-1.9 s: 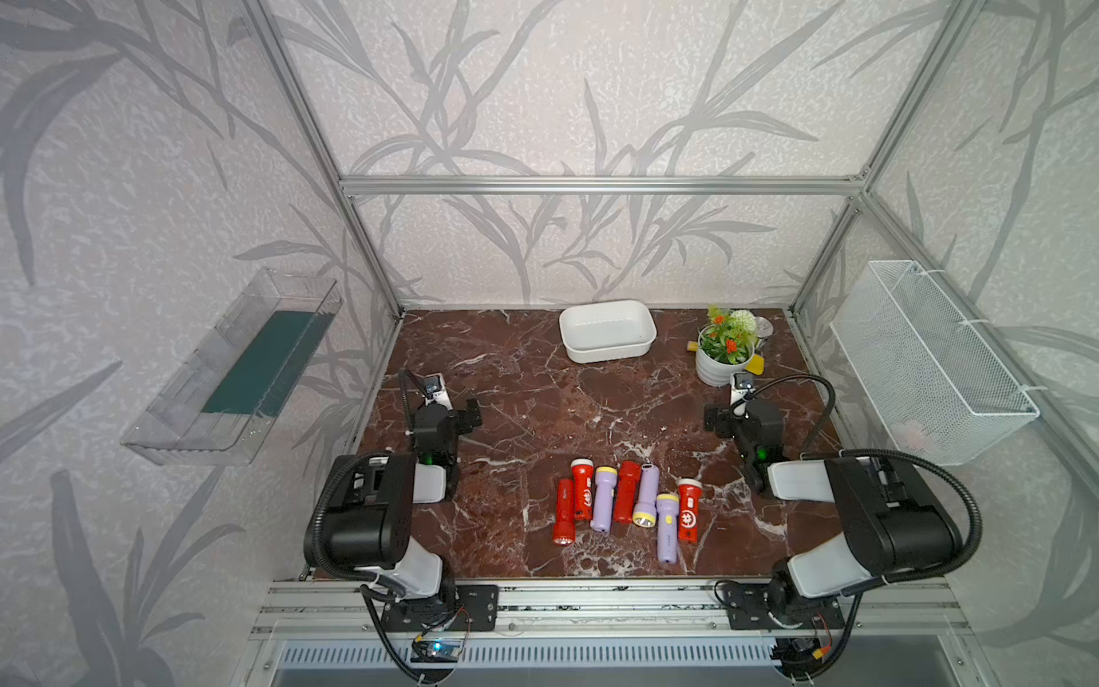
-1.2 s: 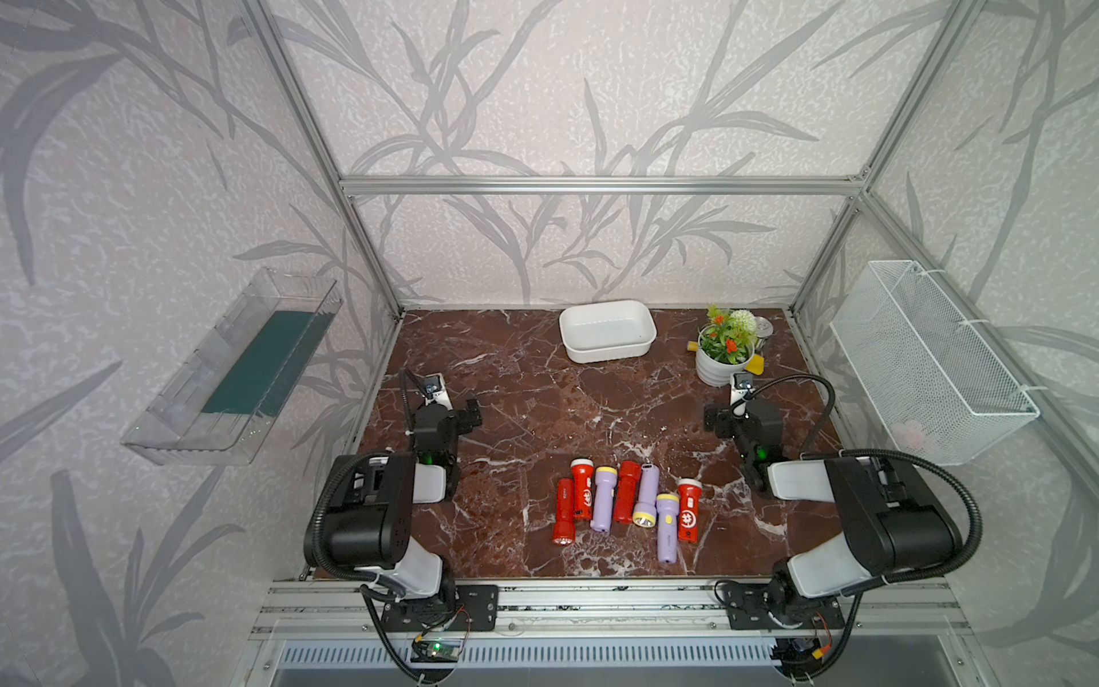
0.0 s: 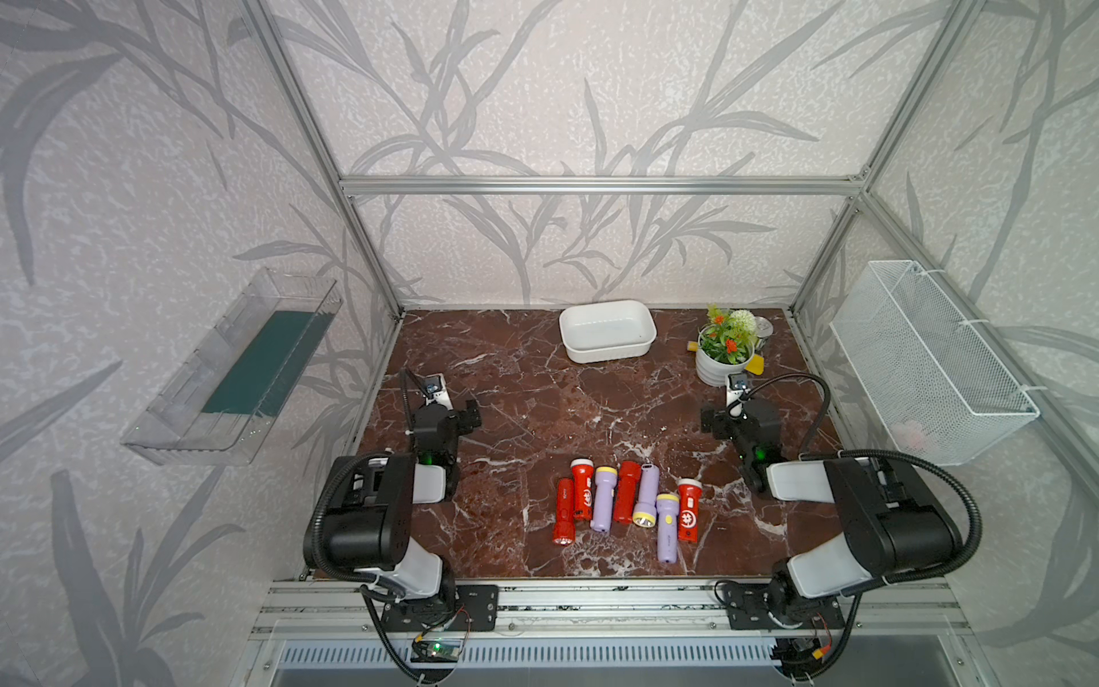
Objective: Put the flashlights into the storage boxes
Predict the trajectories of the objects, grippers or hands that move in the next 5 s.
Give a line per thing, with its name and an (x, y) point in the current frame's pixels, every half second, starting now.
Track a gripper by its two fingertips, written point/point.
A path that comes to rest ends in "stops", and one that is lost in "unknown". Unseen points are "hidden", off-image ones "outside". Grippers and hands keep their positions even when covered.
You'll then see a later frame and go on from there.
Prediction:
white storage box: (608, 330) (608, 330) (608, 330) (608, 330) (608, 330) (608, 330) (606, 330) (606, 330) (610, 330) (606, 350) (610, 383)
robot's left gripper: (428, 402)/(468, 395) (448, 374)/(487, 374) (502, 338)/(535, 336) (541, 332)/(570, 327) (560, 323)/(588, 320) (561, 330)/(587, 327) (561, 334)/(586, 331) (563, 337)/(581, 335) (566, 339)/(574, 338) (560, 357)/(568, 357) (561, 364)/(570, 363)
robot's right gripper: (704, 401)/(747, 397) (680, 373)/(721, 364) (637, 342)/(667, 334) (627, 330)/(654, 327) (644, 314)/(670, 314) (641, 326)/(664, 326) (641, 331)/(661, 331) (642, 335)/(653, 336) (645, 339)/(651, 339) (645, 365)/(651, 365) (657, 386)/(665, 386)

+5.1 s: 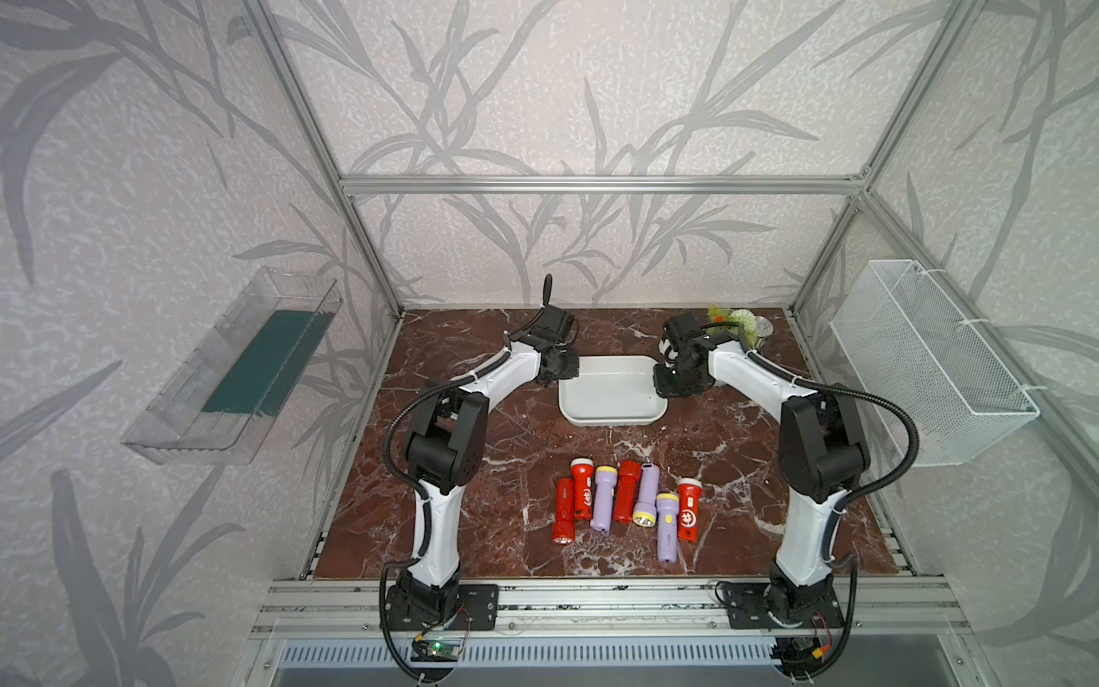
robot's left gripper: (561, 369)/(570, 369) (544, 373)/(582, 374) (524, 377)/(566, 377) (516, 415)/(559, 417) (528, 436)/(570, 444) (556, 437)/(596, 452) (581, 449)/(619, 472) (585, 449)/(625, 474) (580, 452)/(620, 477) stops
robot's right gripper: (657, 393)/(665, 393) (648, 399)/(671, 397) (655, 411)/(698, 405) (665, 442)/(710, 436) (679, 451)/(725, 444) (688, 457)/(722, 454) (696, 492)/(727, 492) (691, 510)/(721, 511) (684, 511)/(713, 512) stops

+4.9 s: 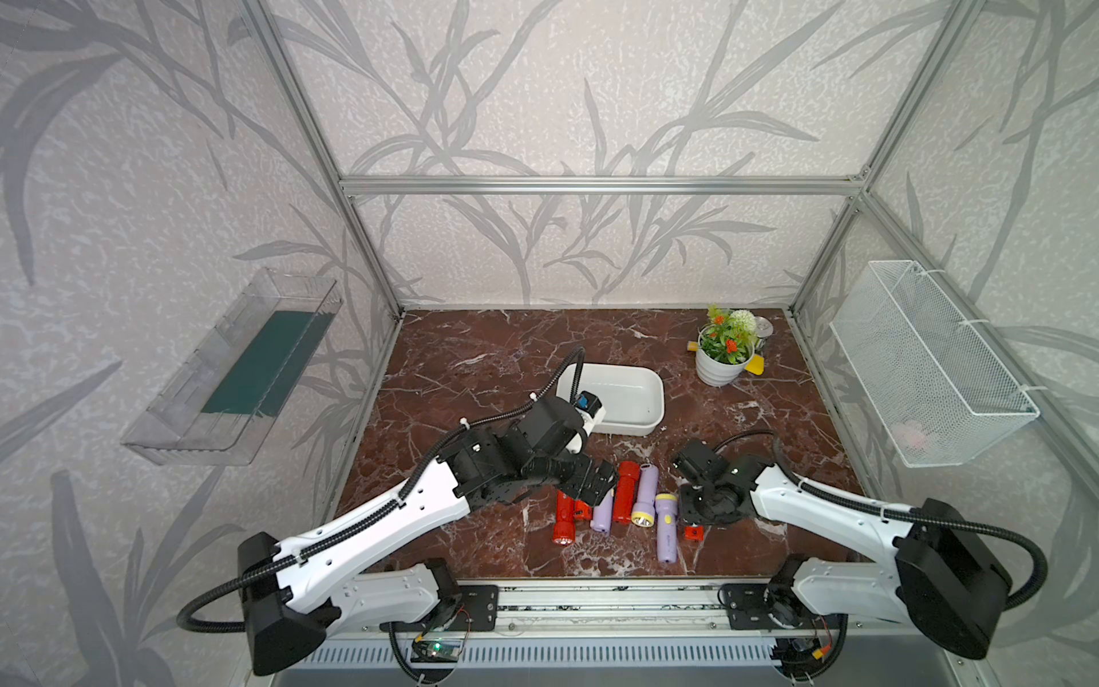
red flashlight with white logo: (692, 508) (696, 507) (697, 503) (684, 475) (661, 435) (638, 402) (638, 395) stops
robot's left gripper: (576, 454)/(617, 479) (574, 453)/(615, 479) (573, 449)/(614, 475) (570, 447)/(612, 473) (565, 444)/(608, 471) (557, 438)/(600, 463) (550, 433)/(593, 454) (549, 430)/(592, 450) (551, 427)/(594, 446) (551, 425)/(594, 443) (554, 443)/(597, 459)
robot's right gripper: (682, 513)/(706, 513) (686, 511)/(706, 512) (687, 504)/(706, 504) (681, 482)/(699, 482) (651, 433)/(670, 432) (628, 395)/(645, 395) (631, 397)/(646, 397) (631, 400)/(646, 400) (635, 386)/(653, 387) (636, 382)/(663, 382) (655, 417)/(686, 416)

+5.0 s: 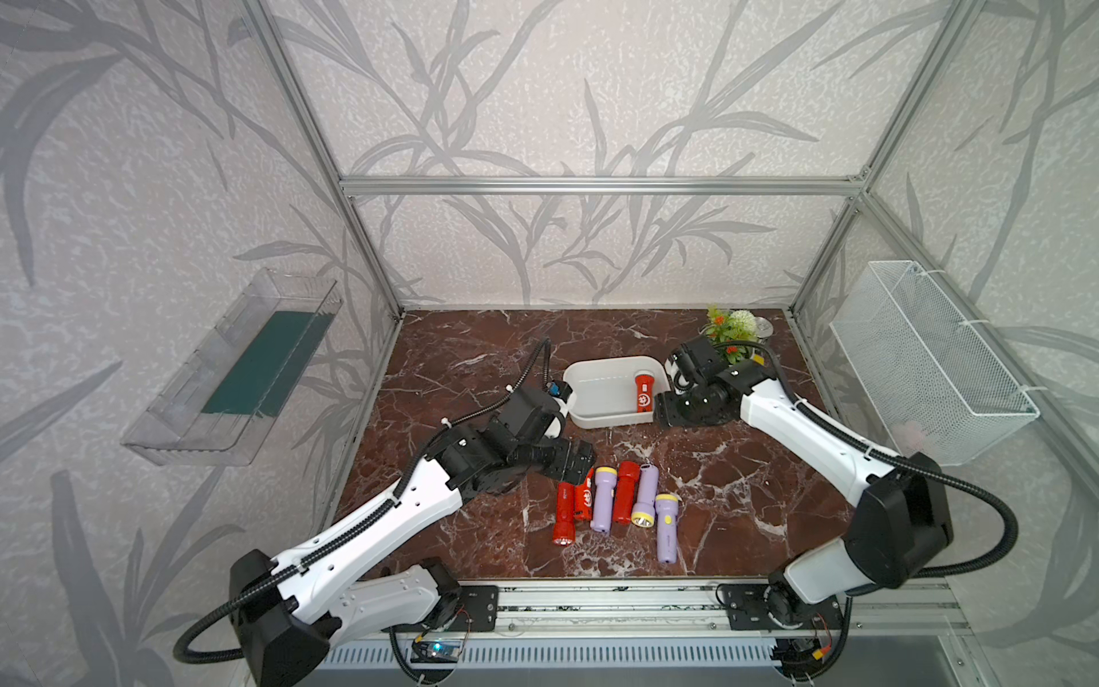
purple flashlight with yellow rim: (668, 527) (668, 527) (668, 527) (668, 527) (668, 527) (671, 527) (676, 526) (676, 511) (669, 463) (693, 424) (717, 409)
robot's left gripper: (554, 443)/(597, 459) (583, 469)/(625, 493) (590, 481)/(633, 510) (583, 477)/(627, 505) (578, 475)/(622, 503) (574, 475)/(617, 504) (568, 474)/(612, 503) (567, 472)/(610, 501) (563, 458)/(607, 486) (549, 450)/(593, 472) (561, 437)/(606, 459)
robot's right gripper: (655, 417)/(686, 416) (673, 479)/(704, 477) (674, 514)/(703, 512) (665, 520)/(694, 518) (660, 522)/(689, 520) (658, 525)/(683, 523) (662, 525)/(681, 523) (665, 504)/(685, 503) (651, 449)/(671, 447) (666, 432)/(688, 430) (686, 419)/(709, 418)

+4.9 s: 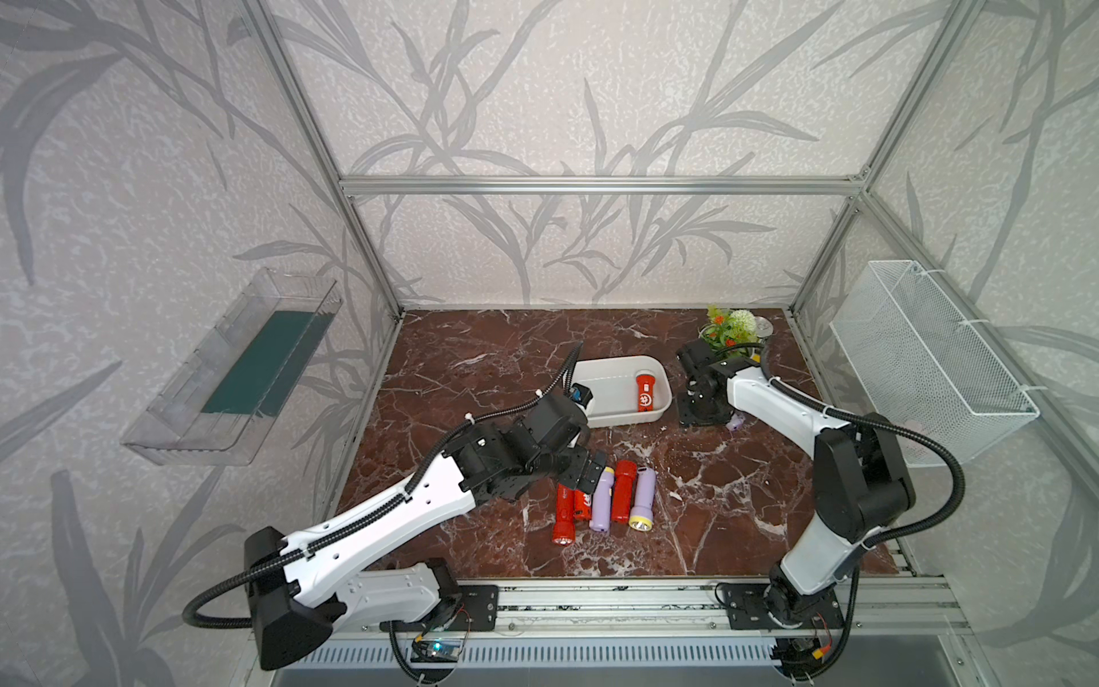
robot's right gripper: (683, 420)/(707, 419) (694, 415)/(720, 415) (703, 410)/(734, 412) (707, 405)/(737, 407) (706, 409)/(735, 410) (708, 409)/(731, 410) (703, 409)/(730, 412) (703, 402)/(733, 405) (702, 418)/(734, 418) (714, 428)/(745, 422) (715, 430)/(743, 421)

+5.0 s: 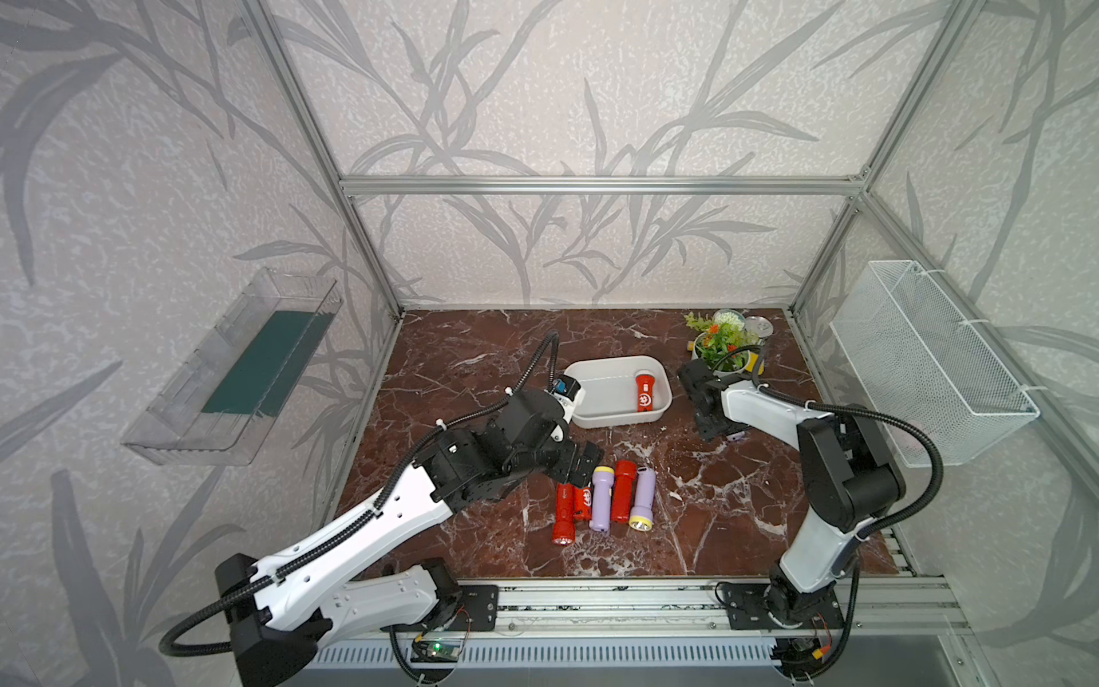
purple flashlight with yellow rim: (721, 419) (721, 419) (721, 419) (716, 421) (708, 427) (701, 433) (692, 443) (687, 460) (681, 459) (662, 425) (641, 397)
robot's right gripper: (715, 430)/(743, 421) (714, 431)/(741, 422) (712, 429)/(737, 421) (711, 429)/(729, 424) (706, 433)/(722, 428) (698, 441)/(714, 435) (690, 448)/(706, 443) (688, 470)/(704, 464) (690, 466)/(707, 461) (679, 433)/(696, 428) (636, 396)/(653, 391)

